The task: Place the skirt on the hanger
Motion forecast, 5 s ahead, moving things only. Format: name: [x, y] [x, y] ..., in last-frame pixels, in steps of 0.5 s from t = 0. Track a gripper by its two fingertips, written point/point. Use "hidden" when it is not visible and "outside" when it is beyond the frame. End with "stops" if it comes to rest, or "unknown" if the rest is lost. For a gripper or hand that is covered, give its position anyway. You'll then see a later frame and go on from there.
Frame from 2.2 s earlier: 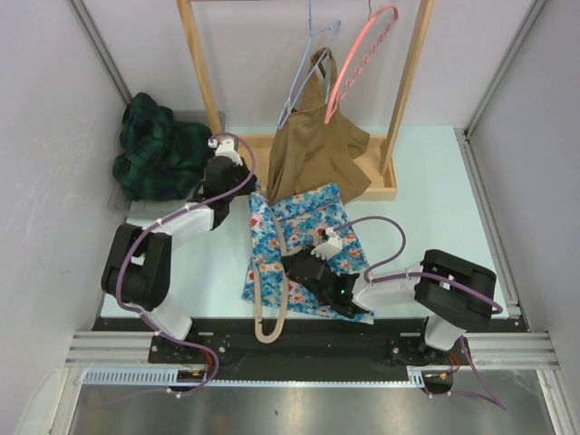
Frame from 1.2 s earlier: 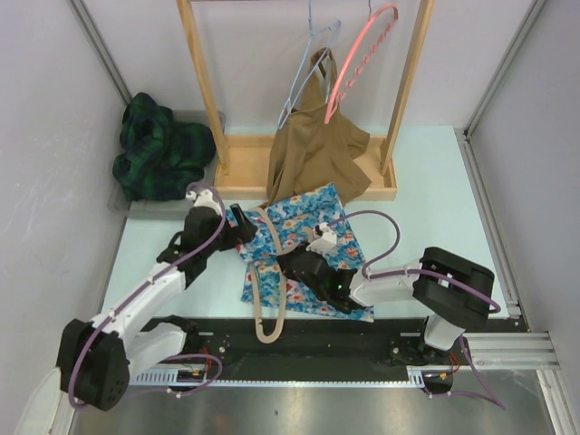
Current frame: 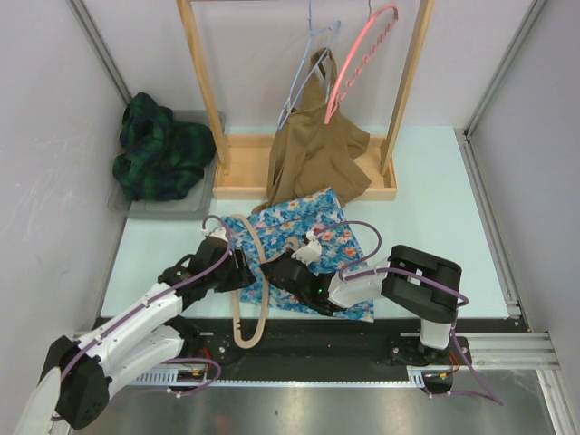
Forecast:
blue floral skirt: [302, 256] [302, 256] [301, 248] [301, 254] [302, 259] [302, 262] [302, 262] [305, 264] [299, 266] [291, 269] [292, 271]
beige hanger: [255, 274] [256, 275] [264, 273] [273, 268] [282, 264] [286, 262] [286, 263] [287, 263] [291, 262] [296, 262] [301, 261]
robot's left gripper: [236, 282]/[254, 278] [249, 290]/[249, 289] [253, 262]/[253, 262] [247, 281]/[247, 281] [234, 282]/[261, 274] [236, 267]/[258, 255] [249, 261]/[266, 254] [264, 258]/[264, 258] [251, 257]/[251, 257] [243, 257]/[243, 257] [242, 259]/[243, 259]
robot's right gripper: [263, 267]/[264, 267] [265, 267]/[265, 267] [271, 262]/[272, 262] [280, 252]/[281, 252] [285, 247]/[286, 247] [285, 249]/[286, 249] [285, 249]/[286, 249] [286, 250]/[287, 250] [293, 248]/[294, 248] stops

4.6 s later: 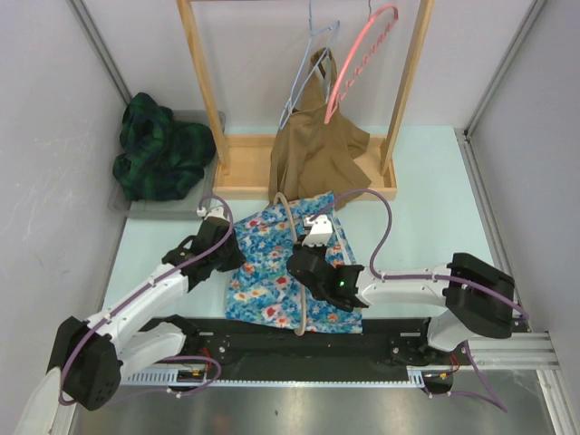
blue floral skirt: [290, 269] [292, 271] [305, 267] [316, 265] [319, 278] [326, 266] [327, 270] [325, 273] [322, 275] [320, 276] [311, 300]
beige hanger: [296, 262] [303, 261] [318, 256] [333, 252] [345, 256] [349, 255] [351, 258] [353, 259] [356, 260] [353, 262] [341, 274]
robot's left gripper: [243, 258]/[243, 258] [242, 260]/[242, 260] [230, 263]/[255, 257] [245, 224]/[268, 226] [264, 212]/[283, 221] [260, 222]/[278, 233] [270, 225]/[270, 225] [266, 210]/[266, 210] [262, 209]/[267, 211] [246, 197]/[269, 208] [271, 204]/[278, 238]
robot's right gripper: [296, 247]/[297, 247] [298, 249]/[299, 249] [305, 253]/[306, 253] [333, 234]/[334, 233] [344, 239]/[344, 238] [348, 240]/[348, 239] [350, 244]/[350, 243] [354, 245]/[354, 245] [357, 245]/[358, 244] [349, 247]/[349, 247] [336, 270]/[336, 270]

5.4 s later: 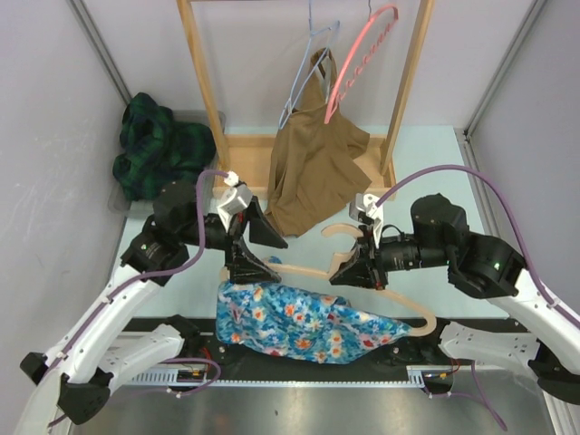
blue floral skirt: [302, 323] [303, 317] [300, 309] [282, 298] [282, 304] [312, 265] [351, 218] [402, 161] [398, 129] [385, 122] [379, 127]
beige hanger: [330, 285] [328, 280] [320, 266] [303, 262] [297, 264] [331, 234] [386, 194] [438, 151] [426, 111] [417, 95] [406, 95]
robot's left gripper: [288, 247]/[281, 278] [286, 271]/[286, 273] [282, 266]/[282, 266] [257, 272]/[257, 272] [251, 268]/[251, 268] [241, 177]/[266, 208] [200, 155]/[238, 163] [201, 162]/[238, 168] [203, 170]/[238, 175] [204, 173]/[238, 180] [207, 176]/[241, 182]
robot's right gripper: [331, 278]/[331, 277] [324, 274]/[324, 273] [322, 276]/[326, 254] [342, 279]/[345, 252] [353, 272]/[354, 271] [388, 254]/[388, 253] [426, 227]/[427, 227] [472, 202]/[473, 201] [427, 161]/[428, 161] [433, 134]/[434, 134] [407, 130]/[408, 131]

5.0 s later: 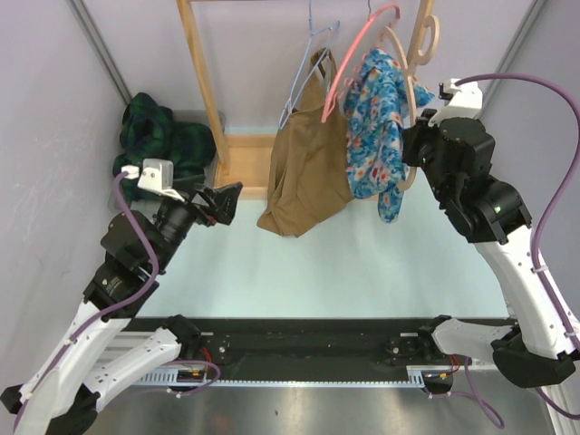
blue floral skirt: [379, 127] [374, 126] [380, 127] [382, 130] [381, 133] [378, 132] [374, 127] [372, 115] [373, 88] [371, 72] [371, 74]
beige hanger: [406, 95] [404, 94] [412, 94] [414, 96] [412, 98] [407, 98] [402, 93] [398, 80] [400, 53] [399, 37] [397, 39]
pink hanger: [359, 55] [353, 54] [359, 54] [361, 55] [361, 55] [360, 53] [356, 50] [346, 49] [337, 48] [326, 47] [322, 48]
robot's left gripper: [206, 175]/[240, 182] [217, 177]/[250, 184] [227, 175]/[259, 182] [285, 91]/[321, 99] [312, 69]/[346, 77] [323, 84]/[348, 92] [332, 88]/[335, 89] [317, 88]/[320, 88] [308, 88]/[311, 89] [304, 89]/[307, 89] [303, 90]/[306, 91]
robot's right gripper: [408, 131]/[409, 131] [405, 129]/[405, 129] [409, 126]/[410, 126] [414, 128]/[415, 128] [413, 130]/[413, 131] [404, 126]/[404, 126] [402, 124]/[403, 125] [398, 111]/[399, 111] [403, 84]/[403, 84] [398, 69]/[399, 69] [397, 77]/[397, 77]

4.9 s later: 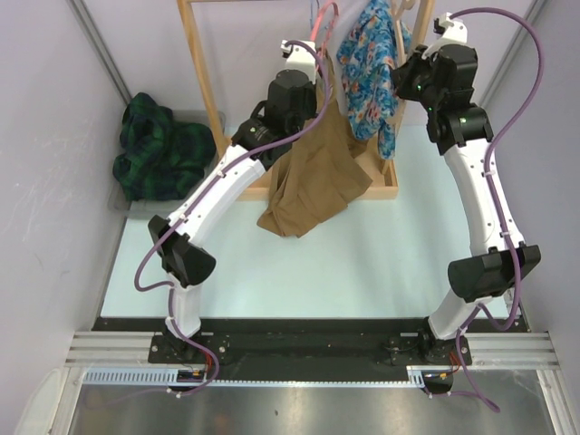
blue floral skirt: [371, 71] [372, 86] [368, 91] [389, 105] stops
beige hanger: [396, 36] [400, 49] [392, 50] [408, 59] stops
pink hanger: [322, 48] [322, 48] [323, 48] [324, 48] [326, 42] [330, 40] [335, 41] [335, 42] [338, 56] [333, 57] [324, 59]
robot's left gripper: [302, 90]/[306, 91] [303, 91]/[306, 91] [303, 92]/[307, 92] [306, 92]/[310, 92] [309, 85]/[313, 86] [312, 88]/[315, 88] [318, 89]/[321, 89] [322, 93]/[325, 93] [323, 99]/[326, 99] [308, 99]/[340, 101] [262, 90]/[301, 92]
robot's right gripper: [395, 74]/[395, 74] [412, 78]/[412, 78] [401, 79]/[402, 79] [410, 72]/[439, 82] [436, 71]/[467, 84] [441, 84]/[473, 98] [443, 92]/[475, 104] [438, 94]/[471, 106] [437, 96]/[469, 108] [436, 97]/[468, 109] [432, 103]/[464, 114]

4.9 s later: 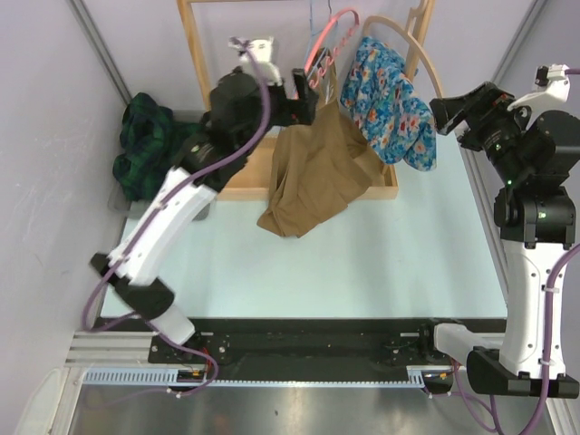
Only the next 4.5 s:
dark green plaid skirt: [160, 152] [160, 152] [160, 152] [160, 152] [160, 151] [161, 147] [162, 145] [163, 149] [166, 159] [180, 158]
robot's left gripper: [279, 90]/[317, 92] [192, 139]/[228, 126] [178, 178]/[206, 166] [168, 194]/[193, 182] [167, 202]/[190, 188] [177, 198]/[195, 189] [188, 192]/[188, 192] [191, 182]/[191, 182] [191, 137]/[191, 137] [187, 108]/[187, 108]
robot's right gripper: [434, 101]/[466, 112] [420, 116]/[451, 125] [396, 136]/[426, 142] [368, 141]/[398, 145] [348, 145]/[378, 148] [345, 144]/[376, 147] [343, 145]/[374, 147] [338, 147]/[369, 149] [340, 155]/[371, 155] [345, 158]/[376, 157]

